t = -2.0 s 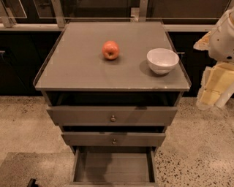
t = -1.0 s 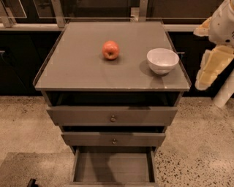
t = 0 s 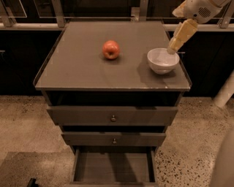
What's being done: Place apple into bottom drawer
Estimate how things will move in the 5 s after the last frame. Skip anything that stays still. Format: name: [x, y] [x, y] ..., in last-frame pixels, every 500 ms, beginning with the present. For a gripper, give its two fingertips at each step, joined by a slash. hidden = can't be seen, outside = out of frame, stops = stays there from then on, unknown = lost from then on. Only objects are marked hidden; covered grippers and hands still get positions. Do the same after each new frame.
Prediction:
robot gripper: [171, 51]/[174, 14] [151, 49]/[155, 18] [153, 49]/[159, 18] [142, 50]/[150, 21] [133, 50]/[143, 24] [126, 52]/[135, 27] [120, 56]/[128, 32] [115, 58]/[122, 34] [110, 59]/[117, 36] [106, 58]/[112, 38] [105, 55]/[109, 43]

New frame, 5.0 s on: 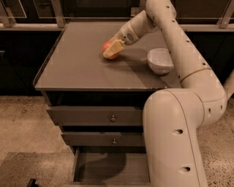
red apple: [111, 50] [111, 51] [115, 45] [120, 36] [121, 25] [121, 30] [118, 32] [117, 46] [125, 75] [121, 91] [120, 99]
robot gripper: [105, 55]/[109, 43] [105, 55]/[109, 44] [108, 49]/[112, 38] [112, 40]/[117, 28] [112, 27]/[118, 17] [111, 32]/[117, 22] [109, 34]/[114, 24] [108, 47]/[113, 38] [116, 73]/[121, 68] [112, 89]/[117, 84] [111, 98]/[116, 92]

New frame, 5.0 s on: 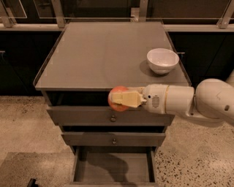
red apple: [120, 99] [118, 121] [117, 143] [116, 149] [115, 155] [114, 161] [111, 166] [111, 165] [113, 161] [116, 158] [117, 158]
robot gripper: [111, 98]/[116, 92] [110, 120]/[116, 115] [110, 142]/[115, 137] [109, 147]/[114, 145] [109, 153]/[113, 153] [108, 157]/[112, 160] [106, 161]/[109, 167] [108, 160]/[110, 167] [110, 155]/[112, 164] [112, 152]/[114, 161] [114, 152]/[115, 161]

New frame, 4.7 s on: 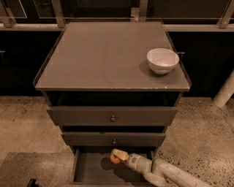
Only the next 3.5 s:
red apple: [116, 157] [118, 158] [118, 159] [118, 160] [117, 161] [114, 162] [111, 162] [109, 163]
robot gripper: [113, 151]/[114, 160] [115, 152]/[116, 161] [115, 153]/[116, 162] [114, 154]/[116, 163] [113, 155]/[116, 163] [111, 155]/[115, 164] [108, 155]/[114, 165] [106, 155]/[114, 166]

